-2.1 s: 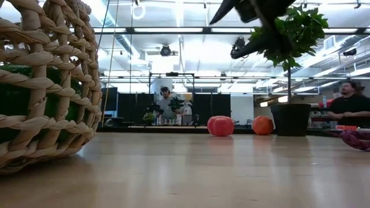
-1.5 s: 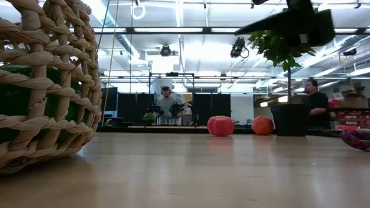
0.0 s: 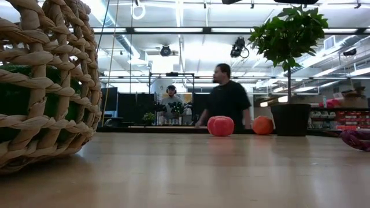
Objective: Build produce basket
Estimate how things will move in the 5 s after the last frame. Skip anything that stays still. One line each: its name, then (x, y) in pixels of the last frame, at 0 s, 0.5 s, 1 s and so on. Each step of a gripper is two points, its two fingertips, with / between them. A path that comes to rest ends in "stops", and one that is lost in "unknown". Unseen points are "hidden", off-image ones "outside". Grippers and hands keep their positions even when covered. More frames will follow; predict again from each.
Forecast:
left gripper: outside outside outside outside outside outside (210, 87)/(226, 78) (216, 90)/(233, 82) (222, 94)/(241, 86) (220, 110)/(245, 110) (204, 120)/(229, 117)
right gripper: (225, 0)/(222, 3) (223, 0)/(221, 4) (196, 7)/(207, 29) (189, 23)/(208, 41) (203, 25)/(222, 40) (222, 22)/(239, 36) (242, 20)/(256, 31) (245, 18)/(259, 30) (249, 15)/(262, 29) (253, 16)/(268, 29) (257, 18)/(271, 31)

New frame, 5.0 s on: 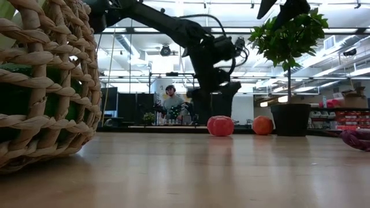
red tomato: (220, 126) (228, 126) (237, 126) (245, 127) (250, 125) (245, 110) (230, 62) hidden hidden hidden hidden
left gripper: (204, 120)/(229, 117) (210, 129)/(230, 131) (220, 125)/(239, 128) (228, 123)/(247, 126) (237, 119)/(254, 121) (233, 105)/(247, 106) (217, 58)/(229, 53) outside outside outside outside
right gripper: (257, 18)/(271, 31) (257, 18)/(271, 31) (258, 17)/(272, 31) (261, 19)/(275, 31) (264, 19)/(277, 32) (264, 18)/(277, 30) (260, 15)/(274, 26) (243, 5)/(259, 21) (233, 1)/(247, 12) outside outside

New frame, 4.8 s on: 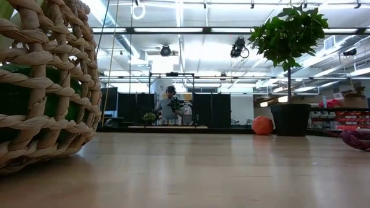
right gripper: outside outside outside outside outside outside (244, 84)/(251, 82) (254, 103)/(257, 101) (253, 109)/(259, 107) (258, 117)/(265, 113) (259, 121)/(266, 117)

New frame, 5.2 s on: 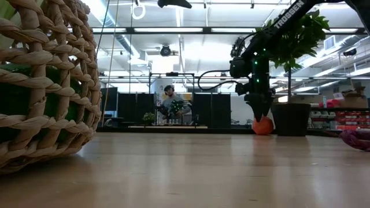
orange fruit: (262, 125) (262, 125) (263, 125) (262, 125) (256, 125) (250, 125) (245, 125) (245, 125) (245, 125) (241, 122) (235, 112)
right gripper: (258, 122)/(265, 118) (261, 122)/(263, 118) (265, 123)/(265, 120) (266, 124)/(266, 120) (257, 120)/(260, 116) (249, 116)/(254, 112) (244, 116)/(250, 112) (245, 123)/(253, 118) (244, 127)/(254, 122) (240, 124)/(250, 119) (233, 113)/(244, 110)

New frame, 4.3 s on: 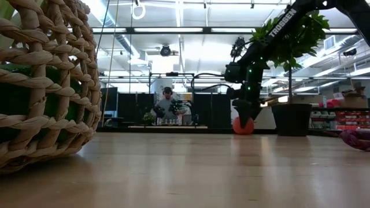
orange fruit: (243, 125) (237, 116) (231, 106) (228, 101) hidden hidden hidden hidden hidden hidden hidden
right gripper: (242, 128)/(252, 122) (236, 117)/(247, 114) (229, 106)/(241, 105) (221, 80)/(233, 81) (211, 30)/(221, 34) (205, 0)/(213, 5) outside outside outside outside outside

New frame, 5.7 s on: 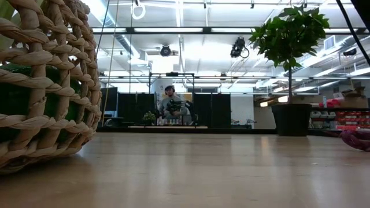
orange fruit: hidden (210, 98) (351, 116) hidden hidden hidden hidden hidden (368, 38) hidden hidden
right gripper: outside outside (185, 6)/(186, 14) (281, 29)/(275, 19) (334, 32)/(318, 23) outside outside outside outside outside outside

